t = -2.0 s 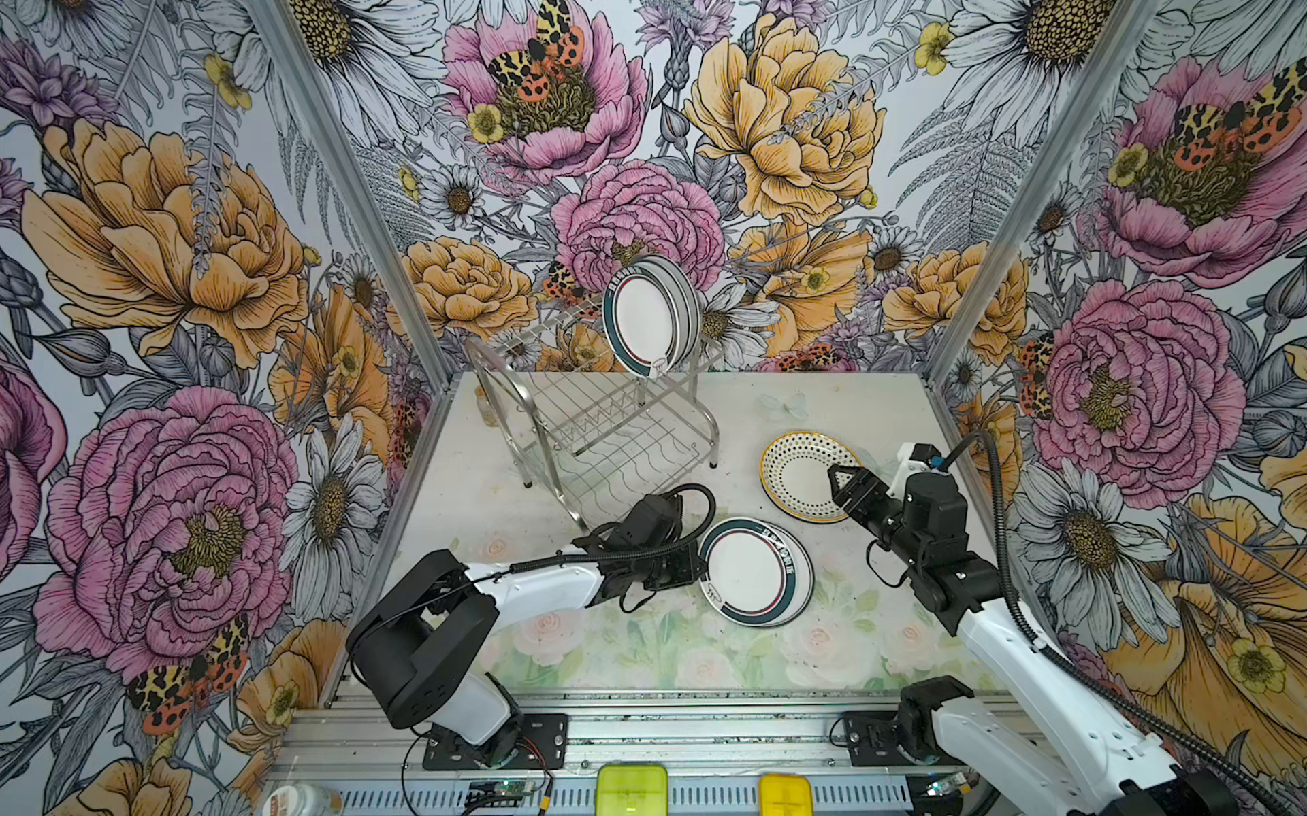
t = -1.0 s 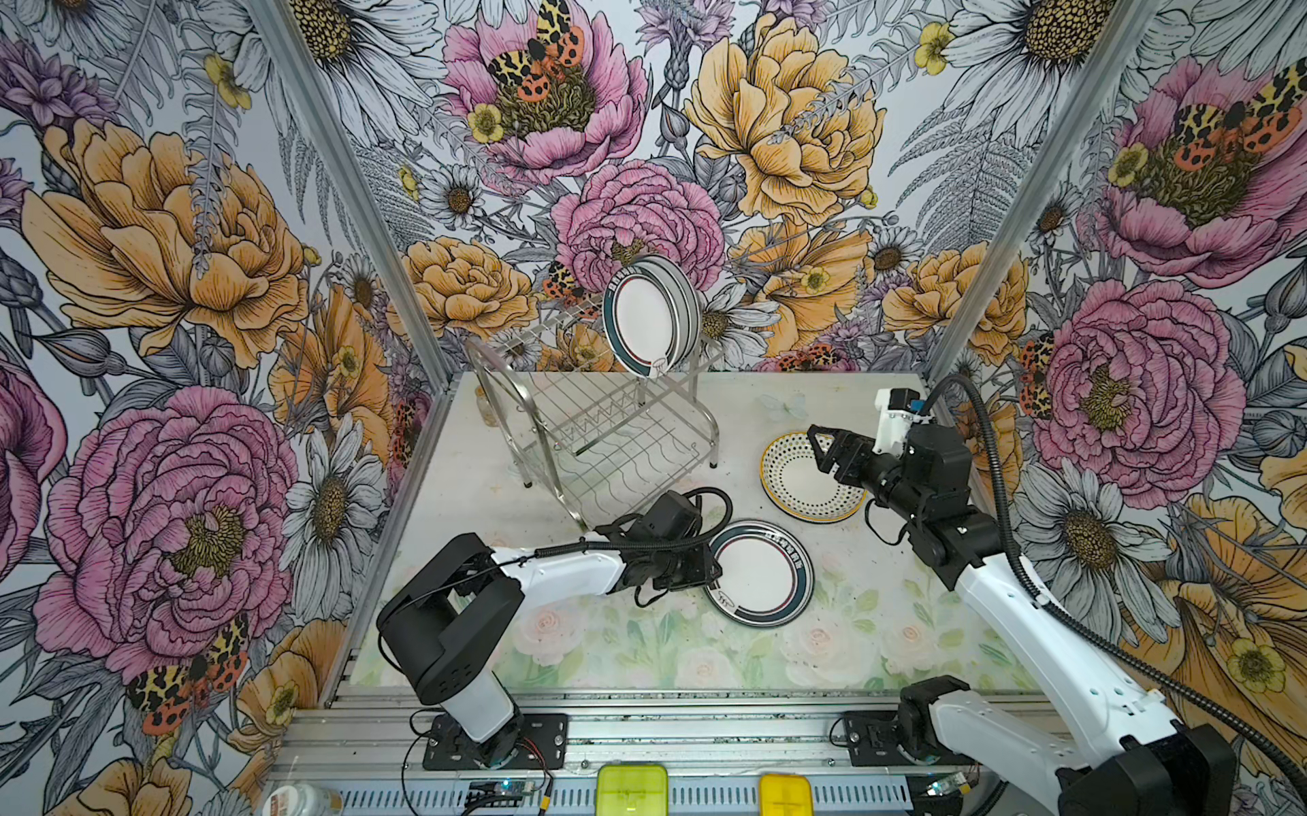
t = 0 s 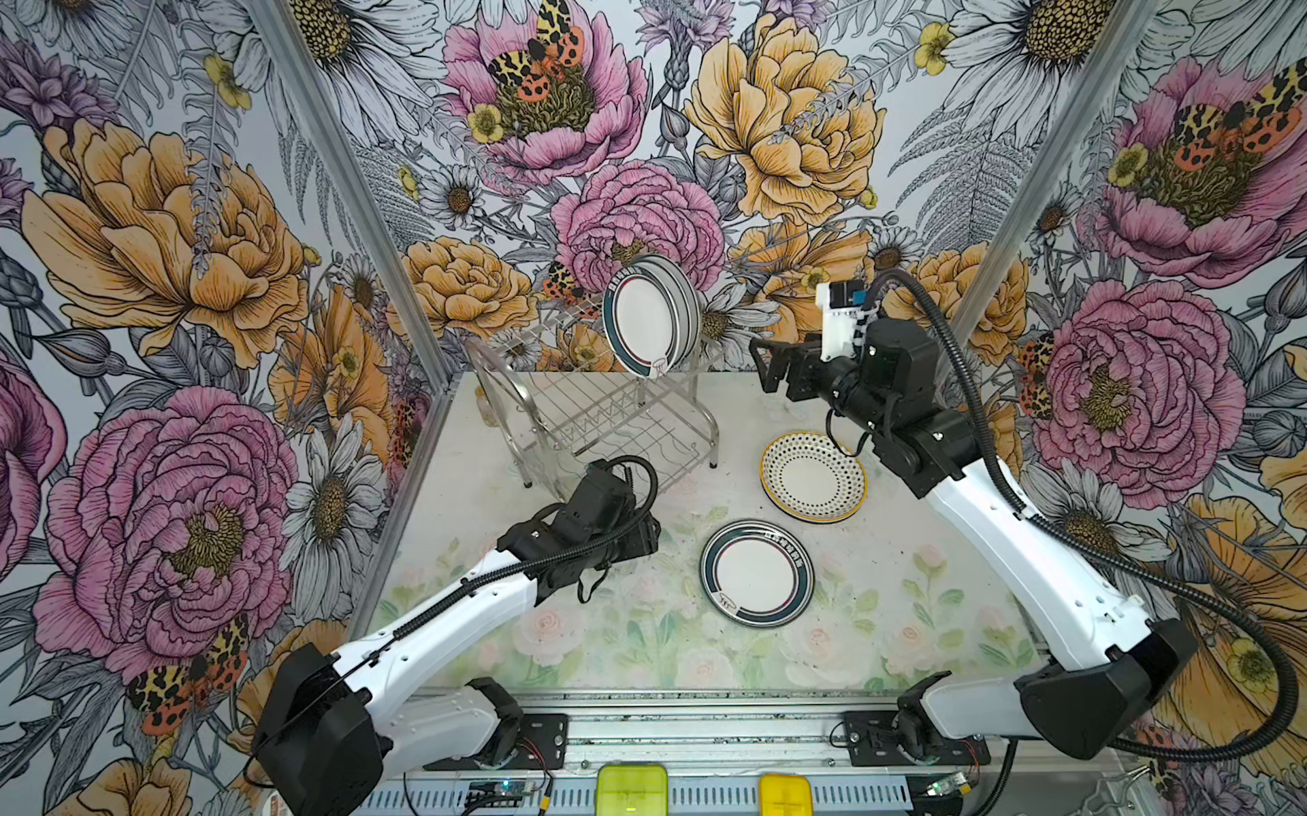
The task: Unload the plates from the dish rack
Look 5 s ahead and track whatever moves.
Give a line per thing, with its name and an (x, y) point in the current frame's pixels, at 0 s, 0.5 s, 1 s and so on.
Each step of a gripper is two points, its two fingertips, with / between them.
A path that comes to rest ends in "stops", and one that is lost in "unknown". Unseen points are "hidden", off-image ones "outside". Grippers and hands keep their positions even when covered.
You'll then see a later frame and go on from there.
left gripper: (660, 526)/(656, 547) (627, 531)/(623, 552) (617, 524)/(613, 547) stops
right gripper: (749, 341)/(766, 390) (662, 321)/(683, 368) (625, 316)/(645, 361) (628, 315)/(647, 359) (631, 313)/(649, 357) (634, 310)/(651, 357) (637, 314)/(652, 358) (642, 315)/(656, 358) (647, 314)/(660, 357) (652, 318)/(660, 356) (657, 322)/(660, 355)

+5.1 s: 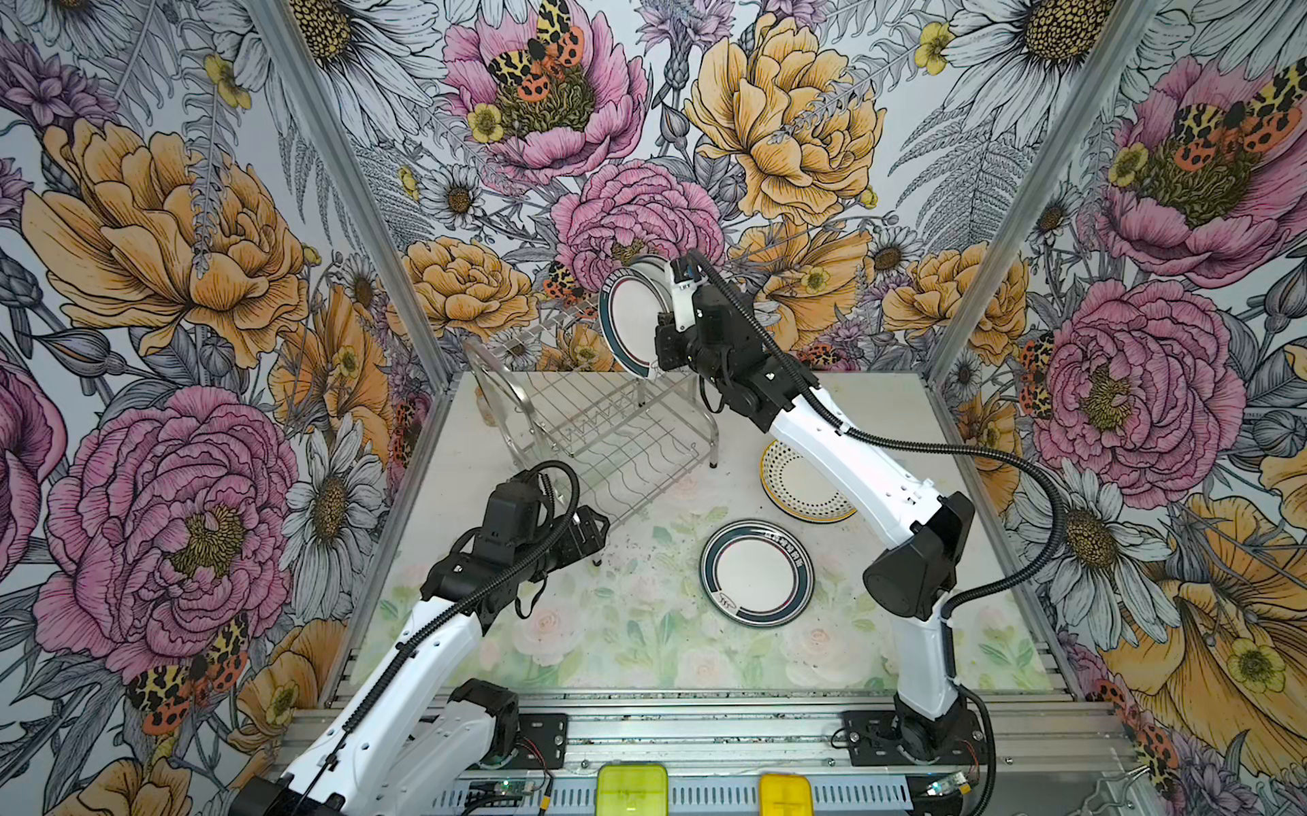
white plate with green and red rim: (637, 324) (635, 303) (632, 282) (670, 267) (797, 333) (840, 435) (810, 483) (777, 499) (758, 504) (754, 496) (747, 496)
left gripper: (609, 520)/(604, 543) (613, 523)/(608, 545) (618, 526)/(612, 547) (635, 529)/(628, 551) (663, 528)/(657, 549) (689, 526)/(685, 547) (709, 522)/(704, 543) (724, 514)/(717, 536) (731, 506)/(723, 528) (726, 499)/(718, 517) (719, 499)/(714, 513)
right gripper: (658, 322)/(660, 355) (653, 314)/(656, 344) (648, 305)/(653, 333) (686, 301)/(691, 327) (807, 367)/(807, 391) (851, 472)/(849, 486) (830, 514)/(829, 523) (804, 514)/(806, 525) (787, 512)/(792, 523) (782, 506)/(786, 516) (774, 502)/(780, 515)

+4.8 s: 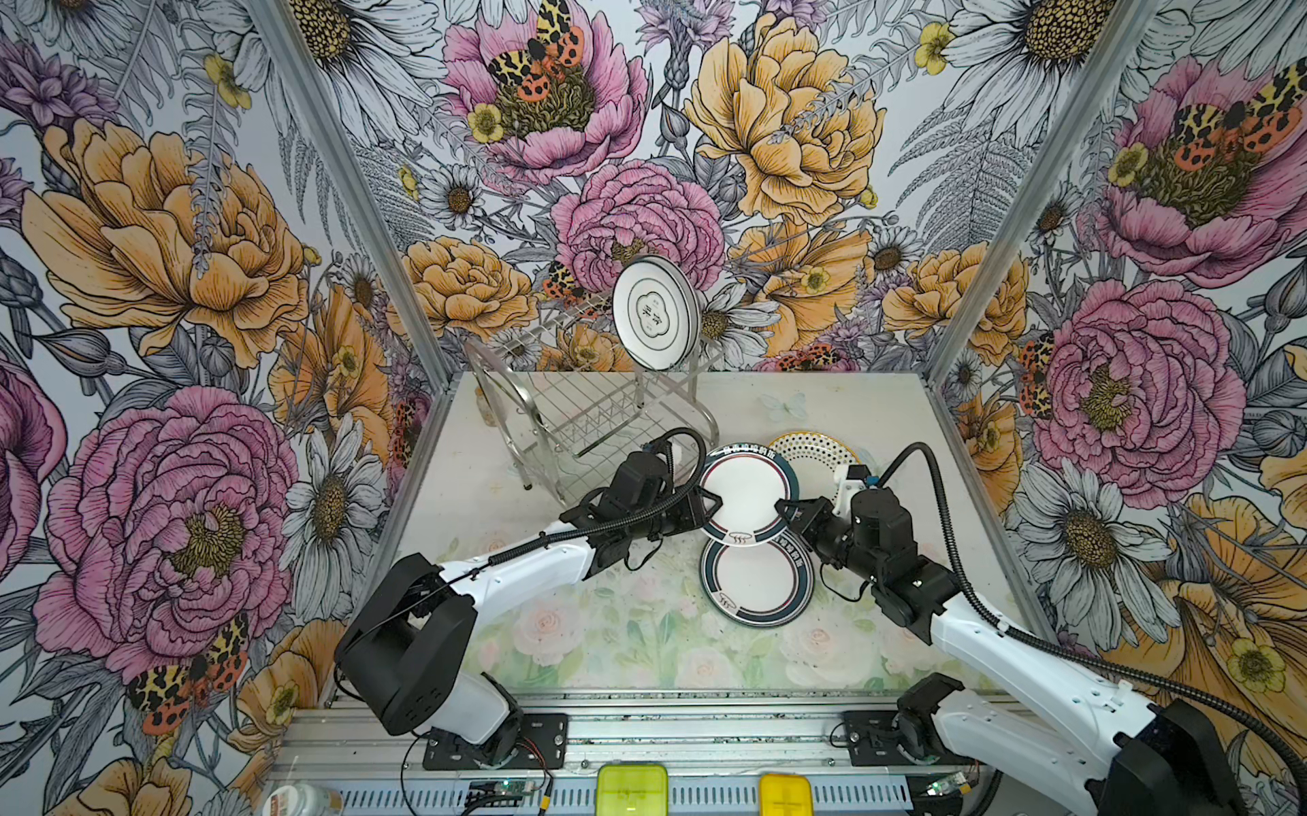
white plate with green and red rim: (747, 494) (747, 498) (746, 503) (740, 537) (742, 564) (748, 569) stops
left gripper: (721, 498)/(715, 512) (717, 501)/(712, 514) (713, 505)/(709, 516) (705, 534)/(702, 544) (707, 557)/(705, 567) (714, 561)/(711, 571) (721, 564)/(719, 574) (726, 568)/(723, 582) (722, 563)/(718, 579) (707, 550)/(702, 569) (674, 535)/(669, 555)
right gripper: (776, 502)/(780, 512) (771, 503)/(779, 520) (765, 504)/(778, 529) (800, 489)/(814, 516) (830, 455)/(834, 483) (842, 448)/(841, 480) (842, 449)/(838, 481) (825, 447)/(823, 481) (808, 434)/(810, 469) (790, 407)/(794, 443) (728, 350)/(740, 393)

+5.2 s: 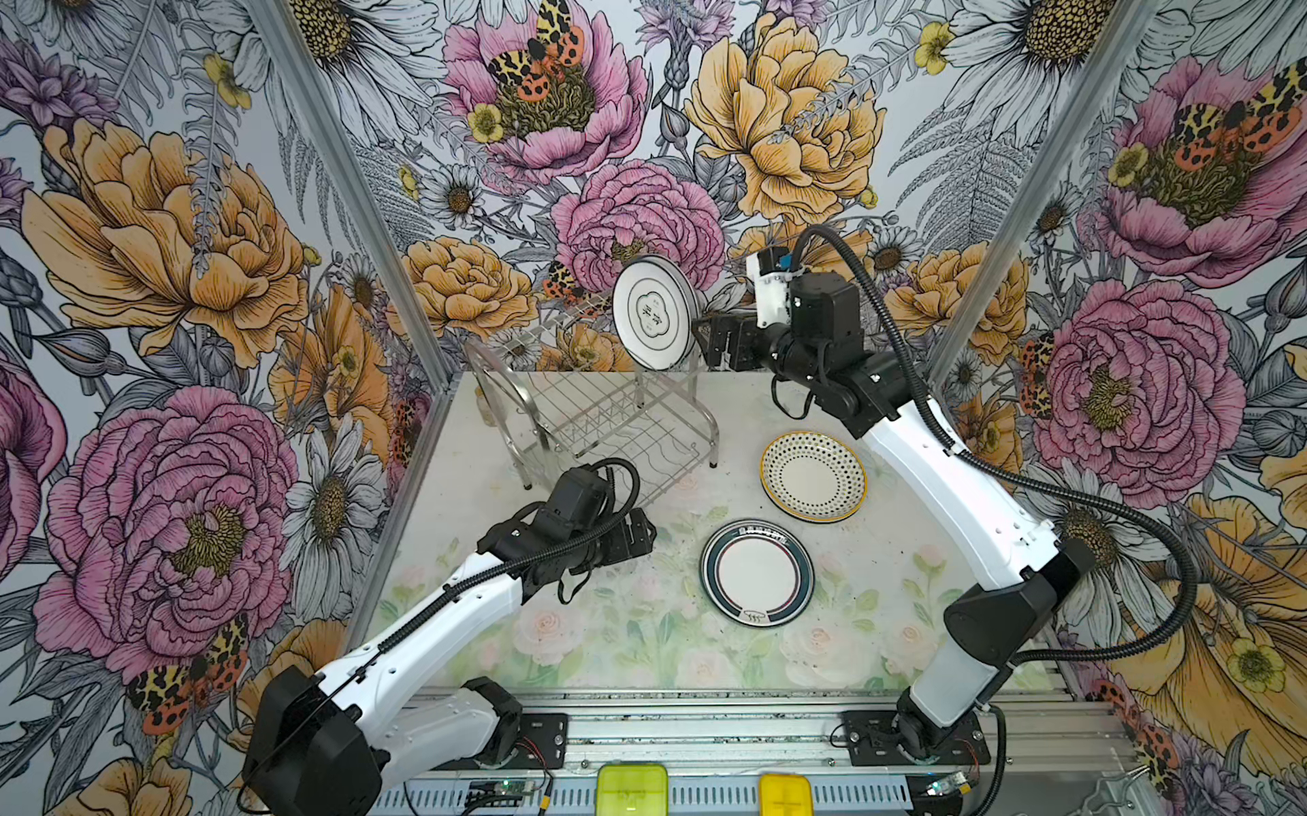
white plate with thin dark rim: (653, 314) (653, 314) (653, 314) (652, 315) (647, 317) (645, 318) (640, 316) (622, 302) (629, 281) (731, 295) (845, 389)
left gripper: (656, 528)/(651, 549) (631, 526)/(627, 547) (628, 526)/(622, 548) (624, 526)/(618, 549) (622, 527)/(616, 549) (621, 528)/(615, 549) (621, 529)/(614, 549) (619, 530)/(613, 551) (624, 534)/(618, 556) (648, 538)/(643, 559) (688, 533)/(683, 555)
right gripper: (692, 320)/(709, 367) (649, 308)/(668, 353) (647, 309)/(664, 352) (646, 311)/(662, 351) (651, 317)/(665, 354) (658, 319)/(668, 359) (662, 322)/(664, 356) (641, 322)/(646, 352) (651, 315)/(657, 341) (756, 327)/(756, 354) (868, 403)/(861, 431)

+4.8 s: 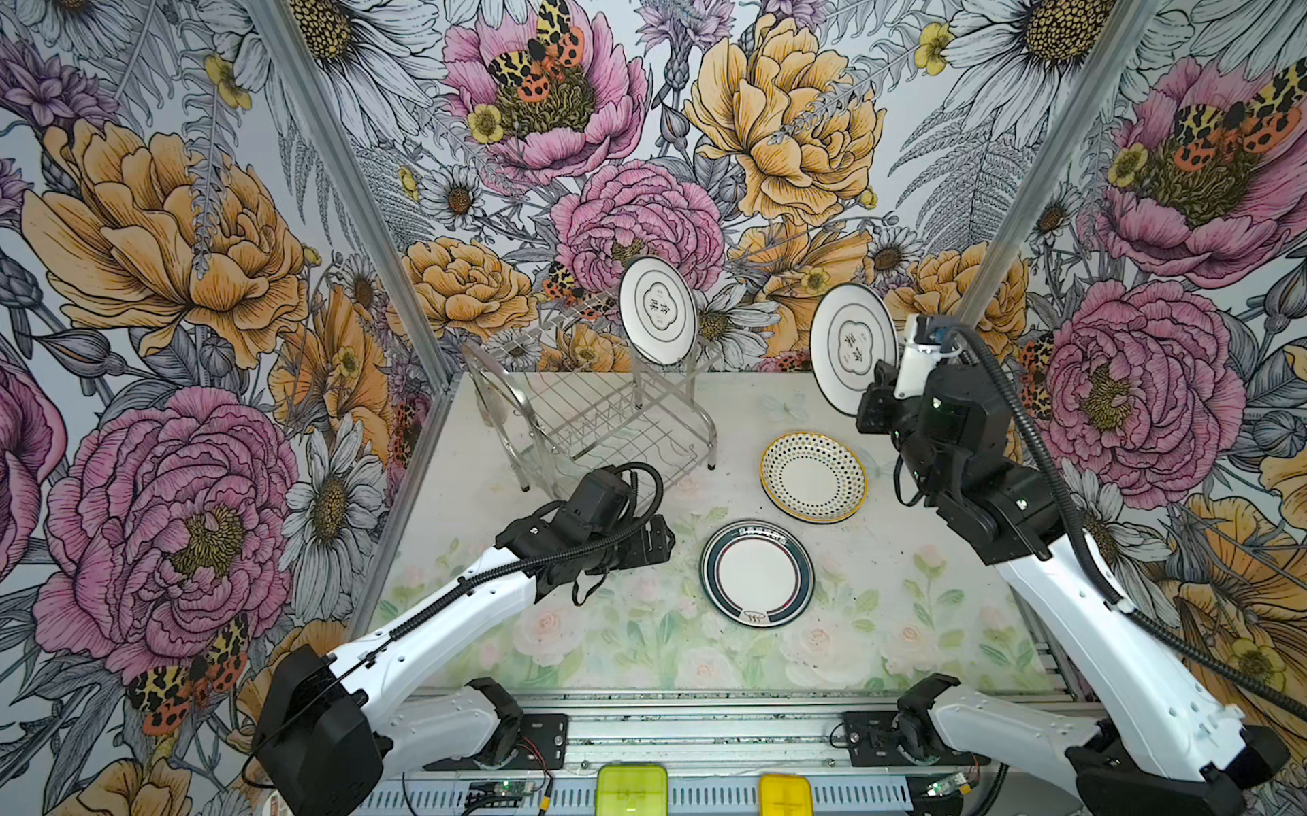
white plate with thin dark rim: (854, 351) (825, 448) (788, 467) (775, 468) (766, 468) (766, 466) (766, 464) (765, 476) (749, 521) (741, 565) (745, 567)
left gripper: (674, 534)/(670, 557) (717, 529)/(712, 552) (756, 519)/(745, 541) (746, 494)/(735, 515) (738, 475)/(727, 494) (733, 474)/(725, 490) (729, 474)/(723, 486) (726, 484)/(720, 494) (712, 523)/(708, 533) (705, 561)/(703, 571) (708, 562)/(706, 573)
right gripper: (876, 365)/(866, 398) (849, 461)/(846, 480) (810, 480)/(815, 492) (798, 482)/(803, 494) (788, 483)/(794, 495) (786, 481)/(793, 495) (784, 480)/(793, 495) (777, 481)/(799, 512) (798, 478)/(814, 509) (826, 466)/(828, 494) (839, 471)/(835, 498)

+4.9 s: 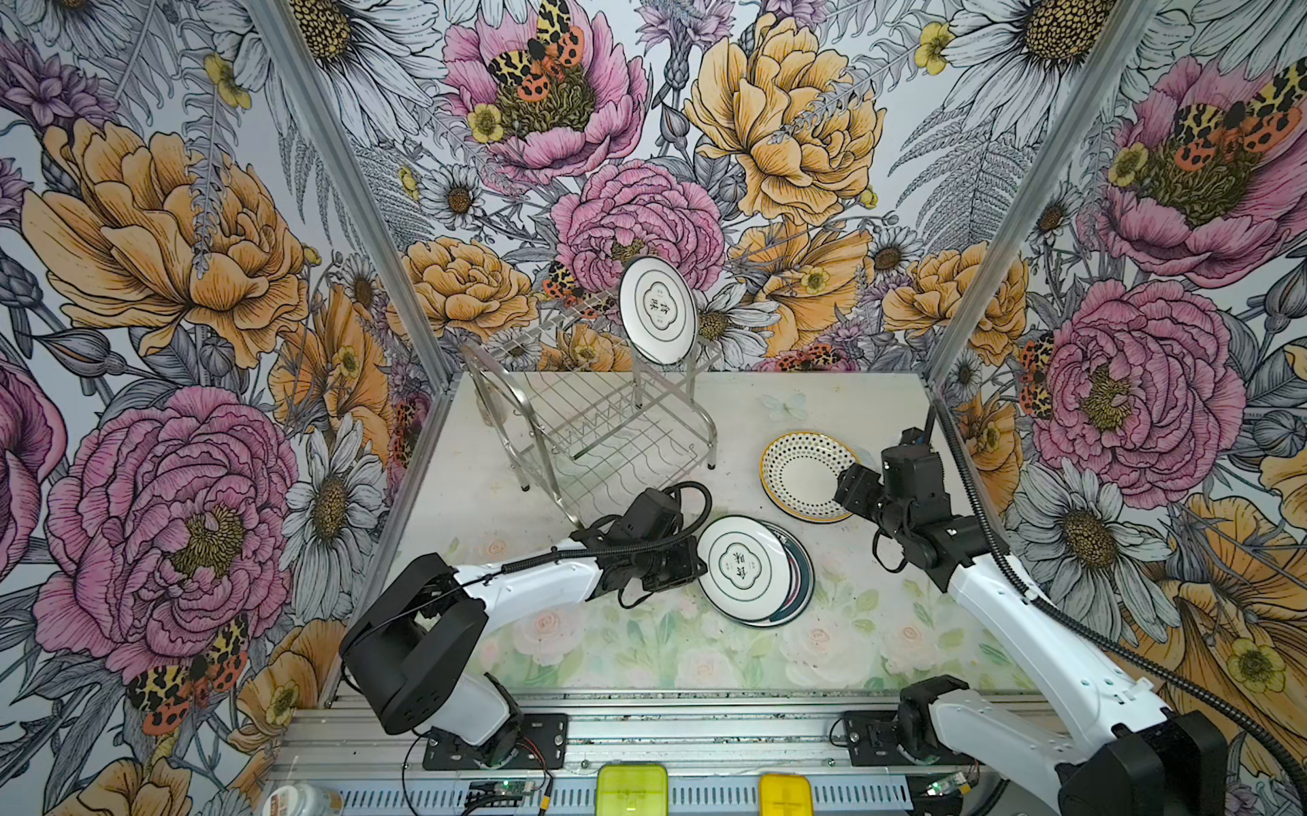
left gripper: (707, 563)/(705, 573) (713, 561)/(711, 571) (717, 564)/(715, 576) (721, 567)/(719, 580) (717, 564)/(715, 580) (678, 539)/(676, 560) (639, 514)/(637, 540) (622, 506)/(620, 534) stops
right gripper: (839, 471)/(835, 498) (839, 471)/(835, 500) (838, 471)/(835, 500) (836, 470)/(834, 500) (825, 456)/(824, 488) (772, 390)/(776, 426) (720, 324)/(728, 365) (694, 299)/(704, 342) (688, 300)/(697, 344) (681, 301)/(689, 346) (678, 303)/(684, 347)

